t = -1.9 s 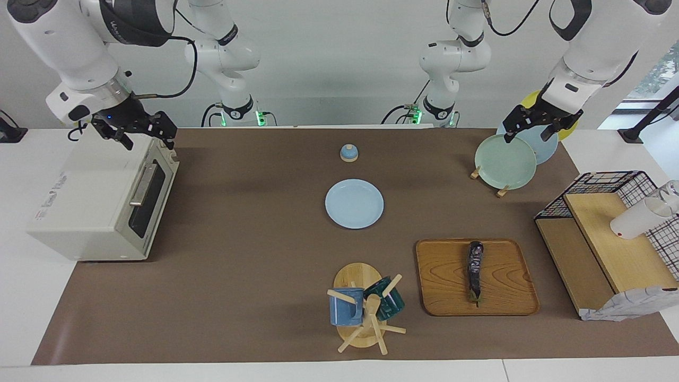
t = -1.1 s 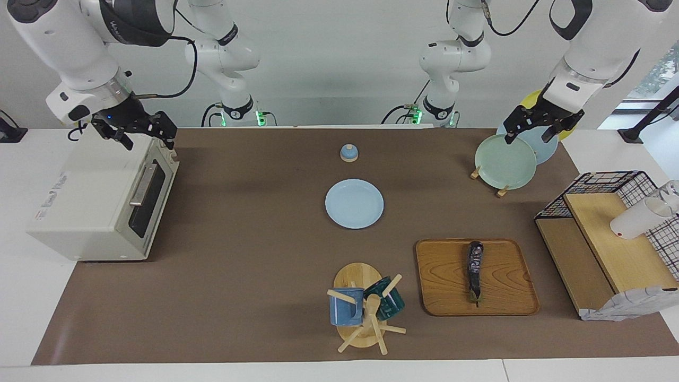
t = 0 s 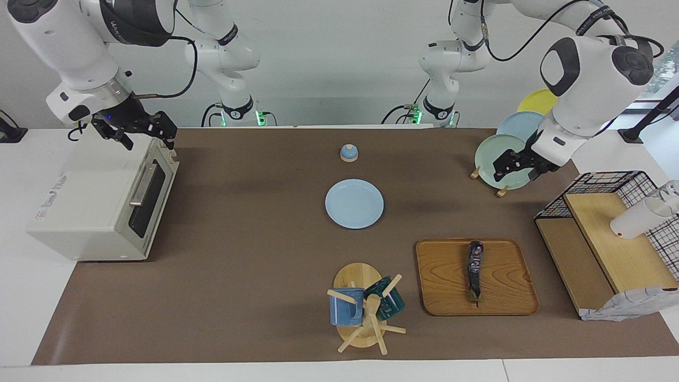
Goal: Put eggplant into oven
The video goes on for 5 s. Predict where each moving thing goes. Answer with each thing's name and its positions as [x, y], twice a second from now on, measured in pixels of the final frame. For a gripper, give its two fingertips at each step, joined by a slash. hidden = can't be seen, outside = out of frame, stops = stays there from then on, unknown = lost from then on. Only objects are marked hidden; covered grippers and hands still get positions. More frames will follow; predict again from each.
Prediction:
dark purple eggplant: [475, 272] [475, 272] [475, 272] [475, 272] [476, 272] [479, 267] [464, 236] [423, 201] [356, 194] [355, 203] [354, 204]
oven door with glass window: [151, 199] [151, 199] [151, 199] [151, 199] [151, 199] [151, 199] [152, 200] [155, 201] [172, 209] [184, 214] [185, 214]
robot's left gripper: [496, 185]/[528, 183] [488, 212]/[519, 212] [477, 246]/[507, 247] [466, 260]/[496, 262] [460, 260]/[485, 262] [471, 258]/[483, 259] [451, 214]/[464, 215] [384, 184]/[397, 185] [346, 190]/[358, 191] [345, 196]/[357, 197] [354, 193]/[382, 195]
robot's right gripper: [132, 147]/[170, 147] [132, 150]/[168, 150] [157, 168]/[164, 168] [151, 176]/[151, 176] [150, 177]/[150, 177] [142, 179]/[142, 179] [144, 179]/[145, 179] [171, 187]/[171, 187] [197, 206]/[197, 206] [211, 213]/[211, 213] [231, 214]/[231, 214]

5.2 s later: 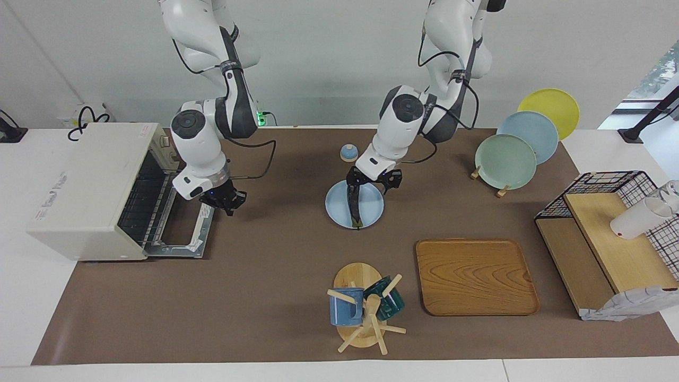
dark purple eggplant: [354, 204] [354, 204] [354, 204] [354, 204] [339, 199] [316, 192] [241, 191] [179, 183] [146, 192] stops
light blue plate: [354, 204] [354, 204] [354, 204] [354, 204] [338, 199] [315, 193] [241, 191] [179, 184] [149, 194] stops
robot's left gripper: [374, 194]/[403, 195] [441, 194]/[472, 197] [476, 188]/[508, 191] [503, 157]/[539, 158] [504, 142]/[539, 142] [507, 152]/[542, 152] [510, 150]/[545, 150] [512, 148]/[547, 147] stops
robot's right gripper: [254, 210]/[254, 210] [352, 178]/[354, 178] [388, 194]/[396, 193] [381, 198]/[389, 196] [376, 198]/[380, 198] [349, 191]/[349, 191] [251, 188]/[251, 188] [185, 185]/[186, 185] [180, 190]/[181, 190] [177, 190]/[182, 190] [181, 188]/[187, 187]

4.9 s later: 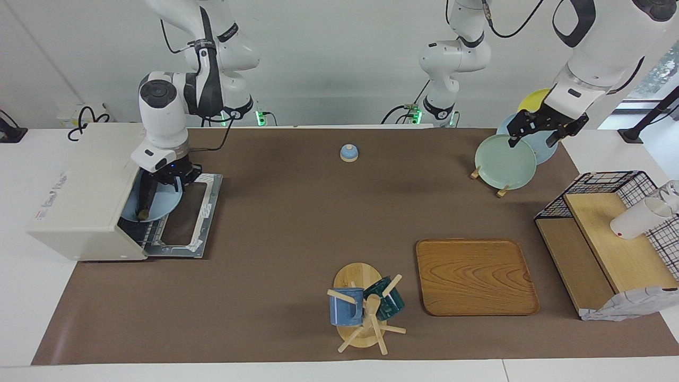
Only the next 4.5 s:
light blue plate: [149, 194] [152, 195] [152, 195] [152, 195] [147, 193] [132, 192] stops
oven door with glass window: [185, 214] [185, 214] [185, 214] [185, 214] [181, 213] [161, 203] [153, 200] stops
robot's right gripper: [178, 189]/[183, 189] [218, 189]/[218, 189] [226, 207]/[226, 207] [218, 208]/[218, 208] [213, 206]/[214, 206] [172, 189]/[173, 189] [149, 179]/[150, 179] [140, 150]/[152, 149] [136, 145]/[175, 142] [137, 146]/[176, 145]

